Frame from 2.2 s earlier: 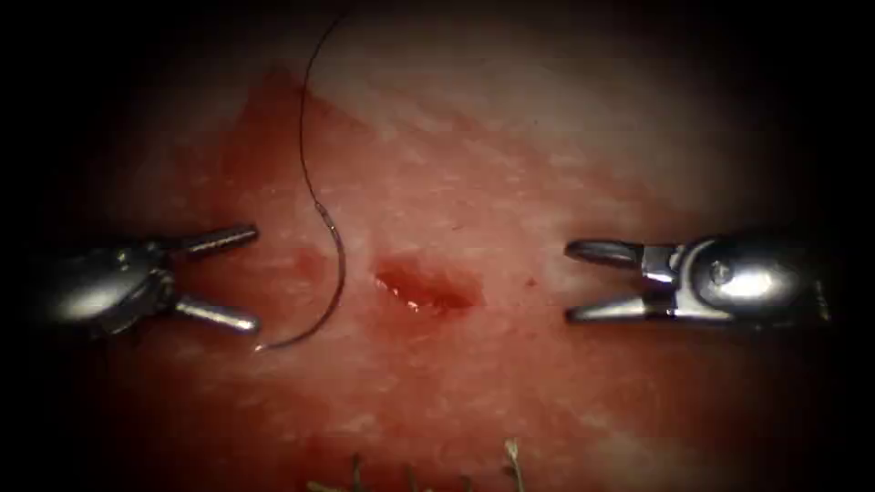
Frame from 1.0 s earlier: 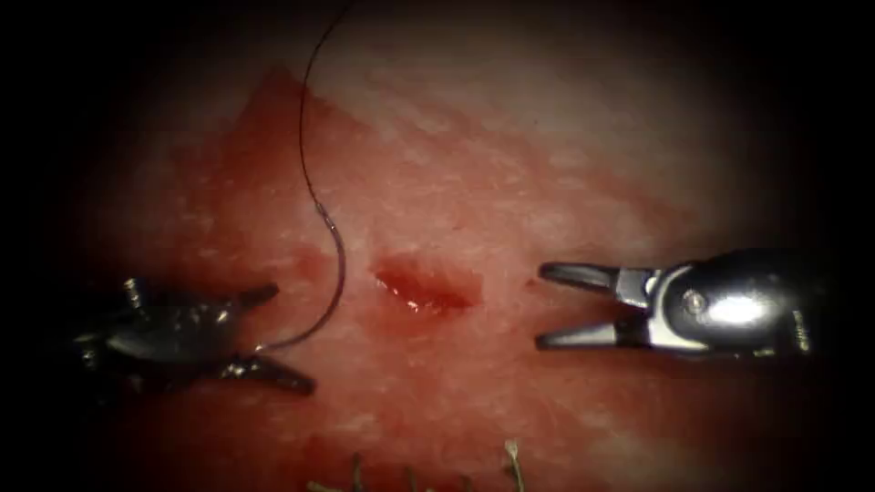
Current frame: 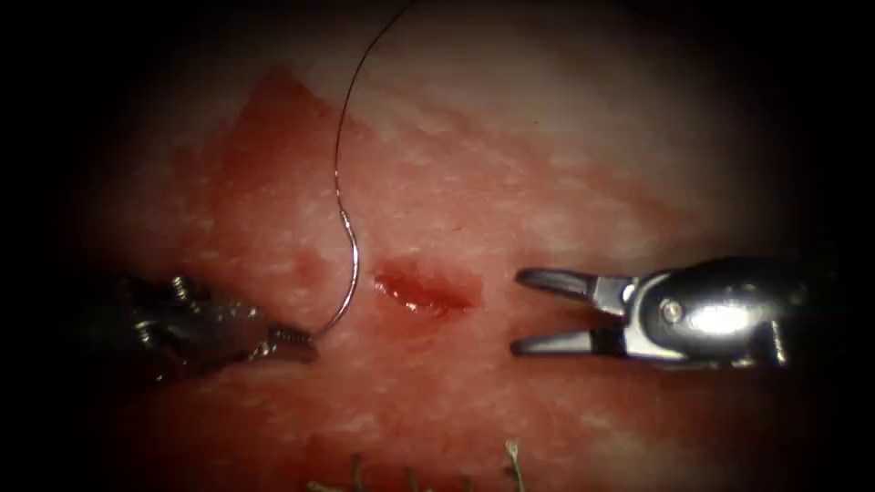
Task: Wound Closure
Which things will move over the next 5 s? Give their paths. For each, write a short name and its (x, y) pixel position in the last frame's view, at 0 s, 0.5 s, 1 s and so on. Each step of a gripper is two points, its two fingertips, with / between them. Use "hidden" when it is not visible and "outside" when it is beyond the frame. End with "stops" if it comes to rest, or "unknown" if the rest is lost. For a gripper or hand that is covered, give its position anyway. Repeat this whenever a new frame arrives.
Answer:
curved suture needle: (344, 291) (361, 249) (402, 241) (425, 241) (430, 248) (424, 262) (419, 274) (420, 277) (422, 281) (414, 298) (417, 298)
thin black suture thread: (349, 96) (351, 75) (400, 76) (427, 77) (435, 80) (454, 86) (500, 93) (549, 115) (598, 136) (616, 176) (615, 214)
left gripper: (312, 338)/(316, 354) (330, 294)/(330, 314) (360, 287)/(362, 306) (377, 286)/(380, 305) (382, 289)/(384, 308) (371, 271)/(384, 342) (366, 246)/(390, 388) (387, 253)/(403, 381) (407, 260)/(415, 374) (421, 295)/(420, 350) (439, 303)/(432, 321)
right gripper: (517, 276)/(513, 348) (499, 232)/(481, 290) (468, 196)/(448, 262) (446, 178)/(424, 248) (426, 185)/(410, 236) (419, 203)/(415, 225) (432, 212)/(430, 236) (427, 228)/(427, 256) (423, 245)/(425, 276) (424, 265)/(427, 297) (434, 243)/(441, 327)

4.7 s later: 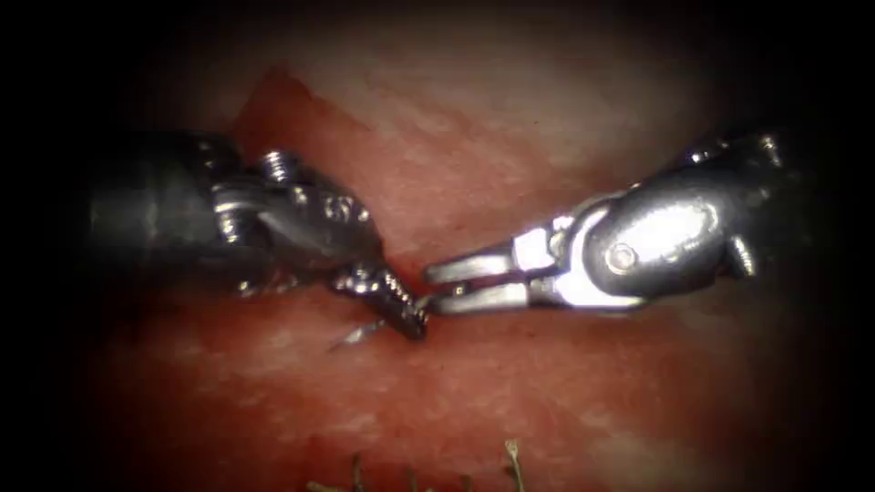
curved suture needle: (409, 307) (422, 291) (436, 277) (442, 272) (448, 268) (453, 266) (466, 254) (450, 265) (440, 248) (436, 245) (431, 260)
thin black suture thread: (615, 197) (615, 225) (574, 205) (576, 174) (590, 165) (612, 172) (552, 139) (539, 143) (549, 282) (532, 377) (526, 440)
left gripper: (425, 317)/(420, 336) (448, 294)/(440, 310) (465, 265)/(455, 283) (470, 261)/(465, 278) (467, 251)/(473, 281) (459, 238)/(479, 288) (360, 211)/(414, 337) (383, 266)/(426, 377) (409, 305)/(436, 383) (413, 315)/(435, 383) (411, 317)/(432, 380)
right gripper: (425, 275)/(429, 305) (440, 221)/(448, 342) (473, 169)/(453, 286) (457, 169)/(431, 252) (451, 176)/(429, 233) (451, 188)/(441, 222) (453, 187)/(445, 216) (434, 194)/(428, 218) (422, 186)/(417, 209) (419, 187)/(416, 210) (414, 211)/(411, 232)

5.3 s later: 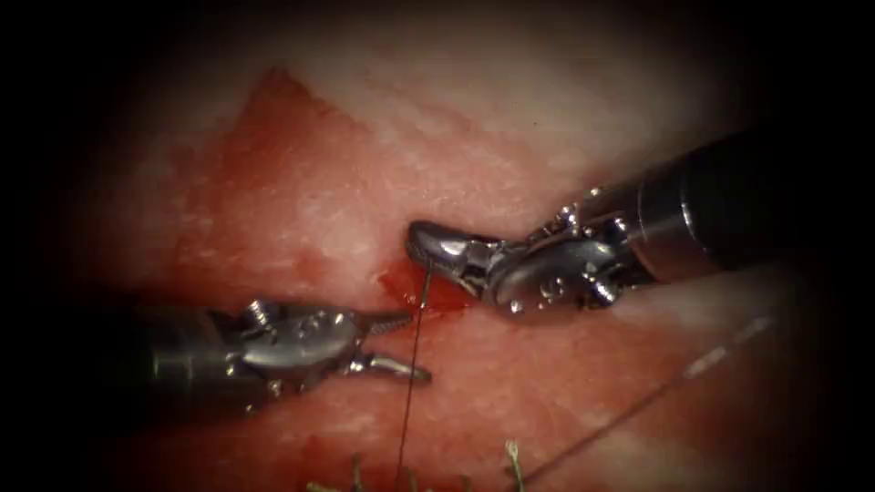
curved suture needle: (428, 271) (437, 283) (401, 297) (415, 293) (413, 294) (418, 307) (426, 321) (433, 297) (441, 274) (448, 263) (461, 253)
thin black suture thread: (525, 476) (561, 456) (315, 261) (399, 225) (385, 199) (429, 191) (499, 193) (481, 317) (484, 414) (502, 465) (547, 413)
right gripper: (412, 228)/(407, 249) (427, 243)/(421, 262) (386, 260)/(383, 279) (402, 257)/(399, 278) (403, 259)/(399, 279) (407, 278)/(405, 297) (415, 297)/(414, 316) (420, 267)/(418, 287) (426, 240)/(423, 260) (434, 226)/(430, 247) (447, 215)/(442, 236)

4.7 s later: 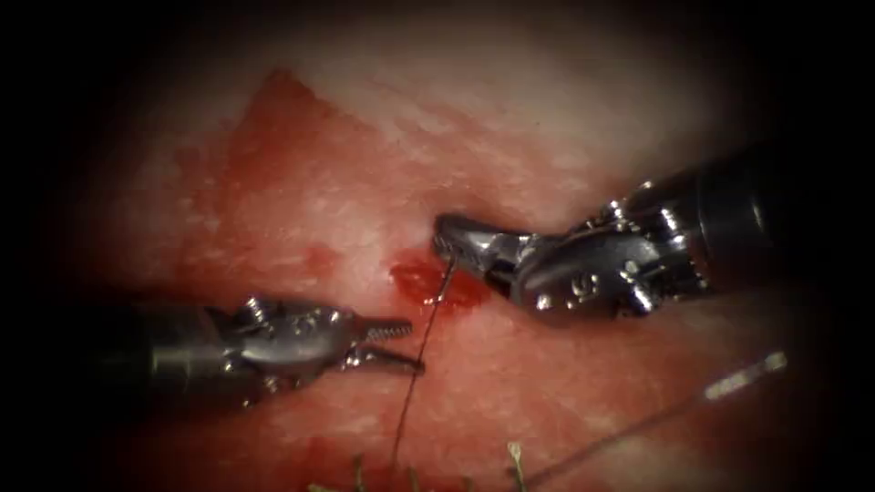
curved suture needle: (451, 260) (468, 248) (483, 227) (485, 217) (464, 215) (449, 220) (454, 218) (461, 206) (455, 207) (448, 208) (439, 221)
thin black suture thread: (506, 482) (574, 366) (566, 260) (566, 221) (565, 130) (546, 78) (564, 87) (581, 92) (545, 76) (509, 59) (489, 66)
right gripper: (437, 221)/(433, 243) (453, 211)/(448, 232) (470, 185)/(463, 208) (474, 171)/(467, 195) (457, 167)/(451, 186) (442, 169)/(436, 186) (446, 171)/(440, 189) (455, 159)/(450, 177) (448, 149)/(442, 165) (442, 139)/(435, 153) (424, 154)/(419, 167)

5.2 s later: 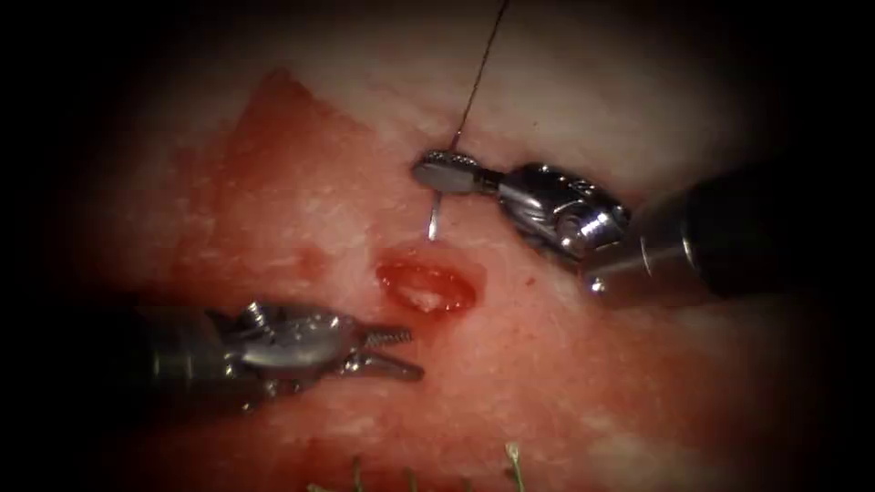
curved suture needle: (435, 227) (432, 250) (426, 285) (430, 285) (430, 290) (428, 298) (427, 307) (427, 306) (428, 302) (443, 342) (431, 339)
thin black suture thread: (481, 68) (469, 76) (463, 92) (484, 96) (488, 99) (485, 104) (483, 108) (476, 111) (467, 113) (477, 82) (487, 82)
left gripper: (412, 336)/(422, 376) (411, 336)/(422, 376) (413, 337)/(423, 376) (411, 336)/(422, 375) (408, 333)/(417, 377) (406, 330)/(412, 380) (404, 326)/(407, 383) (420, 329)/(420, 374) (440, 333)/(439, 362) (465, 361)/(465, 380) (448, 354)/(448, 374)
right gripper: (417, 160)/(413, 172) (409, 191)/(406, 202) (400, 234)/(396, 245) (422, 212)/(399, 251) (427, 210)/(399, 255) (425, 218)/(398, 262) (424, 227)/(397, 268) (447, 219)/(420, 260) (475, 208)/(450, 249) (480, 206)/(455, 249) (485, 227)/(459, 269)

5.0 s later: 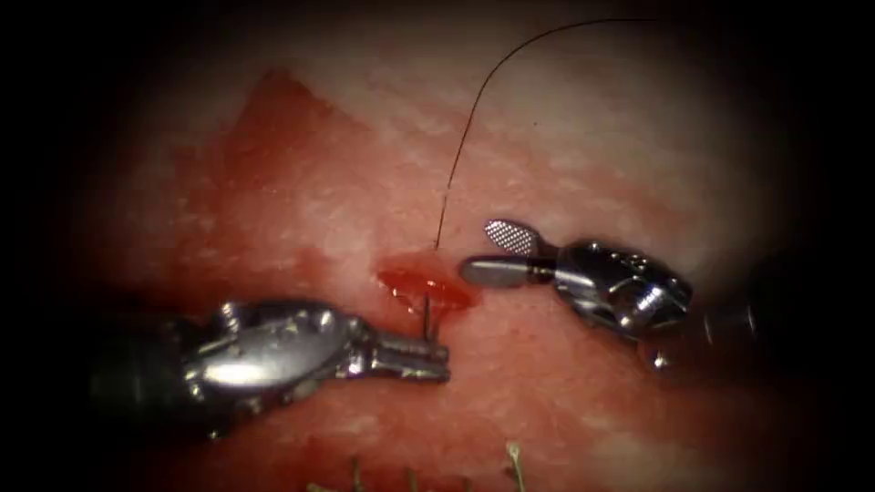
curved suture needle: (431, 339) (444, 202) (463, 233) (479, 258) (483, 262) (486, 267) (486, 271) (484, 280) (476, 290) (463, 294) (458, 292)
thin black suture thread: (487, 82) (436, 137) (440, 148) (443, 157) (446, 159) (448, 161) (452, 160) (462, 160) (468, 165) (460, 175) (440, 208)
left gripper: (448, 354)/(448, 374) (468, 251)/(468, 280) (481, 284)/(480, 310) (492, 312)/(491, 335) (494, 318)/(491, 342) (495, 325)/(492, 350) (470, 319)/(460, 379) (418, 307)/(406, 379) (403, 304)/(403, 315) (414, 296)/(417, 308) (418, 294)/(421, 305)
right gripper: (485, 227)/(459, 269) (507, 231)/(485, 265) (502, 238)/(492, 264) (494, 243)/(494, 261) (478, 244)/(477, 257) (461, 245)/(460, 252) (459, 239)/(458, 248) (460, 230)/(459, 242) (455, 230)/(453, 244) (446, 229)/(442, 244) (443, 225)/(439, 242)

